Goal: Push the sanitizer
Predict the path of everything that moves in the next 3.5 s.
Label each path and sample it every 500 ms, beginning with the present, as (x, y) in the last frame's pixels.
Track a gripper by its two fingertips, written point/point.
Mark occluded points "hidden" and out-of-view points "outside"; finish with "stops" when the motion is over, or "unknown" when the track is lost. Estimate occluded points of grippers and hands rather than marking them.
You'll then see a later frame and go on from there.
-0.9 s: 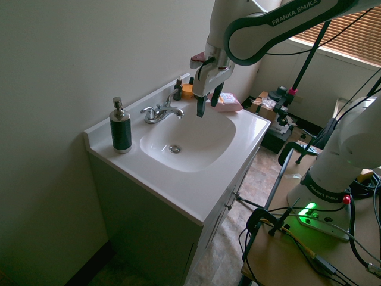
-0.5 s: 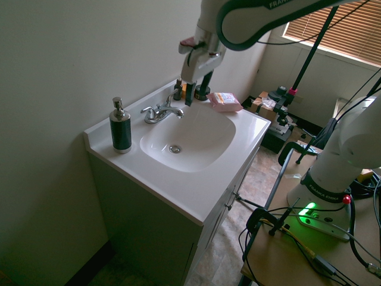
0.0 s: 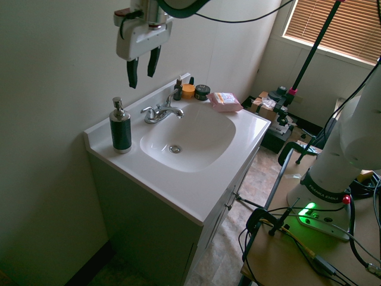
robot gripper: (133, 88)/(150, 76) (111, 93)/(124, 84) (113, 94)/(120, 90) (116, 99)/(119, 97) (118, 103)/(121, 101) (123, 88)/(125, 86) (153, 82)/(155, 81) (180, 89)/(182, 88)

